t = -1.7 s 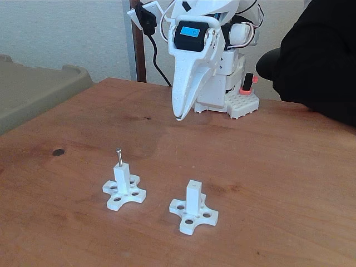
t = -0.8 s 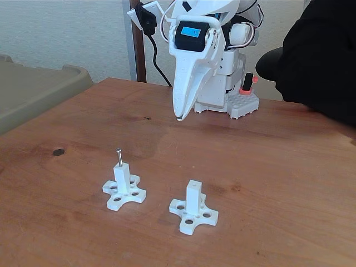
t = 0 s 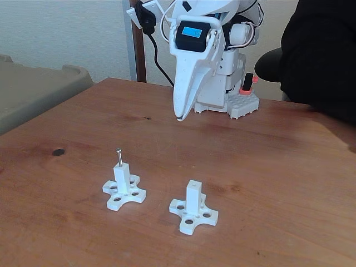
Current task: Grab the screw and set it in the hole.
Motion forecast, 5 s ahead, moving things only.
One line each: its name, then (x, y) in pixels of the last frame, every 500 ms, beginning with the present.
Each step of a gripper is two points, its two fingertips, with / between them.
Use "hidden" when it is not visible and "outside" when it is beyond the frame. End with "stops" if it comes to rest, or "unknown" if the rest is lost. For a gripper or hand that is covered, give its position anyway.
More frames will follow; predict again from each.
gripper: (183, 119)/(183, 119) (183, 109)/(183, 109) (176, 98)/(176, 98) (165, 98)/(165, 98) (139, 112)/(139, 112) (134, 124)/(128, 126) (131, 128)/(124, 131) (124, 134)/(114, 138) (127, 141)/(116, 146) (123, 147)/(112, 152) (122, 150)/(110, 155)

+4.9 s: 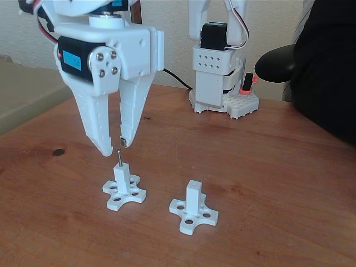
gripper: (123, 150)/(111, 155) (123, 151)/(111, 157) (123, 153)/(112, 158) (123, 157)/(111, 163) (122, 158)/(111, 164) (120, 159)/(109, 165) (123, 160)/(112, 166) (123, 160)/(112, 166) (123, 160)/(115, 164) (121, 163)/(115, 166) (121, 162)/(119, 163)

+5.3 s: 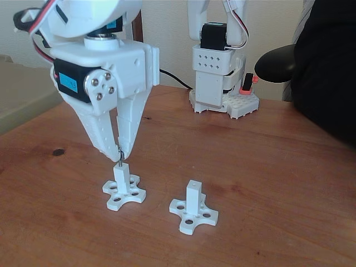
silver screw: (120, 158) (133, 154) (152, 153) (182, 159) (193, 160) (195, 166) (197, 169) (197, 170) (197, 172) stops
gripper: (118, 163)/(116, 163) (114, 150)/(112, 151) (152, 155)/(151, 156) (185, 161)/(184, 162) (196, 164)/(195, 165) (197, 169)/(197, 170) (201, 172)/(200, 174) (201, 172)/(200, 174) (201, 173)/(200, 174) (201, 176)/(200, 177) (197, 176)/(197, 177)

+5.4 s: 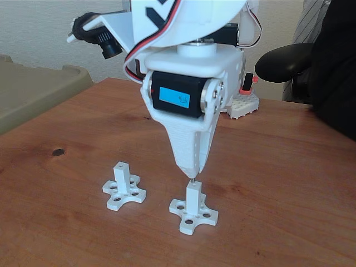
gripper: (197, 176)/(196, 177) (197, 179)/(196, 180) (198, 181)/(197, 182) (198, 181)/(197, 182) (198, 181)/(197, 182) (201, 181)/(200, 182) (201, 181)/(200, 182) (201, 181)/(200, 182) (201, 182)/(201, 183) (202, 182)/(198, 187) (197, 182)/(184, 201)

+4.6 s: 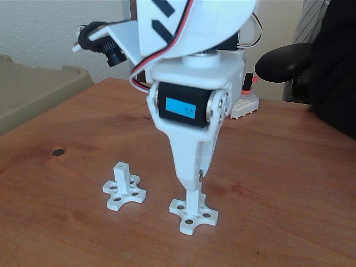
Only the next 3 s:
gripper: (202, 181)/(197, 189) (191, 181)/(176, 202) (173, 167)/(155, 187) (167, 121)/(164, 123) (182, 100)/(182, 100) (188, 127)/(188, 127) (182, 120)/(182, 120)

